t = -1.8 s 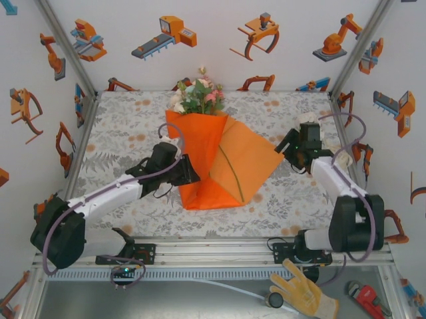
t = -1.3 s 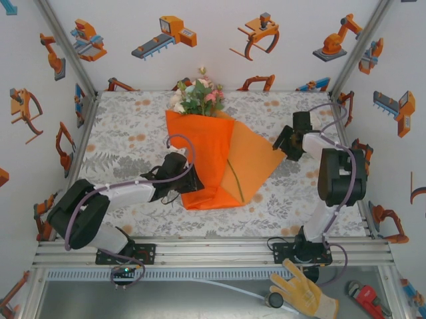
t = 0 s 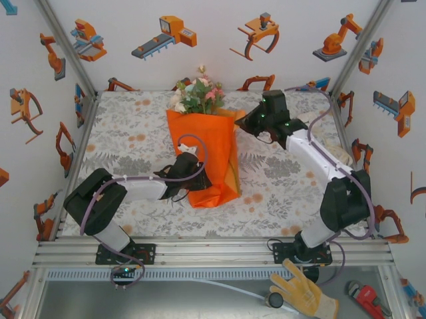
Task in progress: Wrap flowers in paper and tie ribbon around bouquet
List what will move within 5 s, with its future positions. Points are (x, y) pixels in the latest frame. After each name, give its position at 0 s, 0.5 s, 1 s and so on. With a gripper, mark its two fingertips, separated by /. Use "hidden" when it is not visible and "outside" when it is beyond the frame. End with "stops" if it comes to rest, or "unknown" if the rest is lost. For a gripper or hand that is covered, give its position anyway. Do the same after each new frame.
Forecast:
orange wrapping paper: (208, 153) (205, 152) (202, 152) (199, 151) (196, 150) (191, 148) (188, 145) (188, 144) (188, 144) (188, 144) (185, 144)
robot's left gripper: (203, 174)/(209, 174) (204, 173)/(210, 173) (202, 175)/(209, 174) (199, 177)/(206, 177) (179, 174)/(189, 175) (181, 175)/(194, 174) (176, 179)/(184, 178) (180, 181)/(182, 181) (181, 182)/(183, 181) (180, 181)/(182, 181) (175, 181)/(177, 180)
robot's right gripper: (245, 116)/(245, 116) (215, 114)/(215, 114) (206, 121)/(206, 121) (191, 126)/(191, 126) (191, 133)/(191, 133) (187, 120)/(187, 120) (192, 118)/(192, 118) (196, 109)/(203, 113) (232, 108)/(240, 113) (222, 120)/(226, 123) (219, 109)/(225, 114)

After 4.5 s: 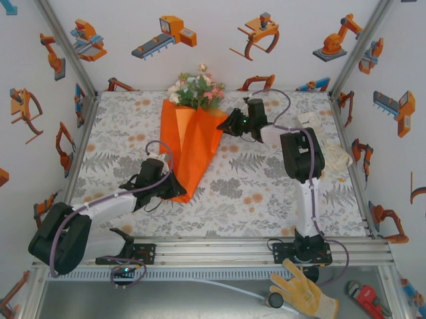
robot's left gripper: (180, 181)/(182, 181) (174, 181)/(176, 180) (174, 182)/(175, 181) (172, 181)/(174, 180) (184, 180)/(190, 180) (182, 176)/(191, 175) (160, 157)/(169, 153) (153, 150)/(165, 149) (129, 173)/(150, 165) (161, 164)/(167, 163) (175, 168)/(181, 168)
robot's right gripper: (223, 120)/(225, 122) (219, 109)/(225, 114) (190, 114)/(196, 116) (181, 133)/(187, 134) (205, 135)/(218, 138) (210, 149)/(219, 152) (215, 153)/(215, 153) (214, 153)/(214, 153) (210, 151)/(210, 151) (212, 145)/(226, 149) (198, 136)/(210, 142)

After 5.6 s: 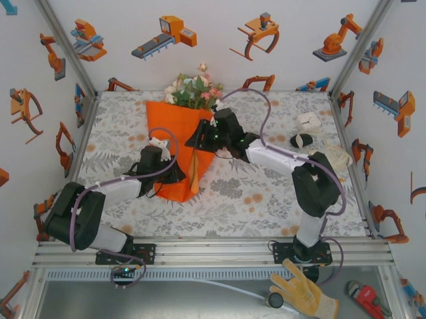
orange wrapping paper: (182, 146) (192, 150) (197, 152) (197, 153) (198, 153) (200, 154) (202, 156) (201, 158) stops
robot's left gripper: (178, 166)/(183, 166) (179, 167)/(184, 167) (178, 168)/(184, 167) (153, 165)/(158, 163) (152, 175)/(155, 173) (155, 177)/(158, 175) (161, 183)/(164, 180) (162, 185)/(168, 181) (163, 187)/(169, 184) (162, 189)/(168, 185) (155, 160)/(161, 155)
robot's right gripper: (190, 134)/(198, 137) (185, 128)/(194, 130) (177, 140)/(184, 142) (178, 140)/(184, 142) (172, 136)/(180, 137) (143, 128)/(149, 129) (157, 122)/(162, 124) (157, 121)/(162, 123) (177, 132)/(183, 134) (176, 182)/(183, 183) (179, 186)/(186, 187)

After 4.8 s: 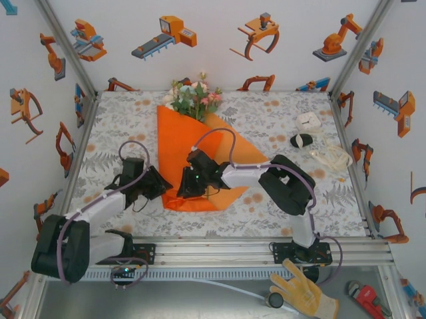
robot's left gripper: (158, 182)/(164, 177) (155, 146)/(158, 142) (153, 124)/(156, 120) (149, 107)/(150, 103) (124, 97)/(127, 91) (158, 183)/(162, 179) (167, 197)/(172, 194) (171, 168)/(179, 164) (178, 172)/(188, 170) (180, 173)/(189, 171) (182, 173)/(191, 171)
robot's right gripper: (180, 186)/(186, 187) (179, 186)/(185, 187) (179, 186)/(185, 187) (179, 186)/(185, 187) (178, 183)/(186, 184) (176, 180)/(184, 181) (193, 166)/(201, 168) (266, 151)/(277, 160) (269, 153)/(279, 161) (258, 153)/(263, 160) (238, 144)/(238, 144)

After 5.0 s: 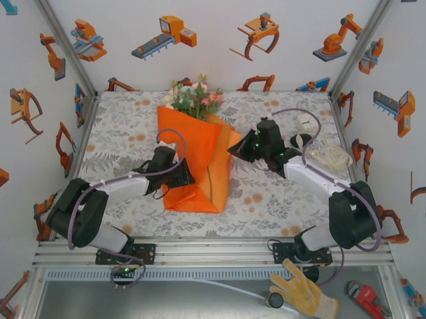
orange wrapping paper: (196, 158) (188, 153) (186, 152) (184, 152) (182, 149) (187, 148) (184, 148) (183, 147) stops
robot's left gripper: (182, 173)/(192, 171) (186, 172)/(195, 171) (181, 168)/(193, 167) (154, 167)/(166, 165) (173, 179)/(182, 178) (176, 183)/(185, 181) (162, 182)/(173, 180) (169, 179)/(180, 176) (167, 182)/(167, 182) (162, 183)/(162, 183) (159, 185)/(160, 183)
robot's right gripper: (236, 142)/(236, 142) (200, 120)/(200, 120) (186, 119)/(186, 119) (186, 116)/(186, 116) (176, 114)/(176, 114) (176, 117)/(176, 117) (181, 127)/(181, 127) (185, 123)/(185, 123) (186, 124)/(193, 126) (189, 131)/(196, 133) (191, 144)/(197, 146)

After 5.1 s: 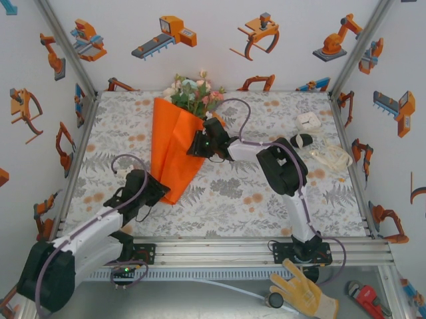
robot's left gripper: (154, 186)/(159, 181) (167, 170)/(174, 168) (169, 178)/(176, 176) (170, 180)/(176, 177) (168, 183)/(174, 180) (164, 183)/(173, 179) (144, 140)/(154, 132) (142, 142)/(151, 134) (140, 149)/(151, 141) (145, 177)/(151, 174) (161, 185)/(161, 184)
robot's right gripper: (191, 144)/(197, 145) (190, 144)/(196, 145) (190, 144)/(196, 145) (200, 149)/(205, 151) (214, 129)/(218, 132) (229, 118)/(233, 122) (205, 114)/(211, 116) (165, 169)/(171, 169) (162, 167)/(168, 168) (158, 171)/(164, 171) (158, 170)/(164, 171)

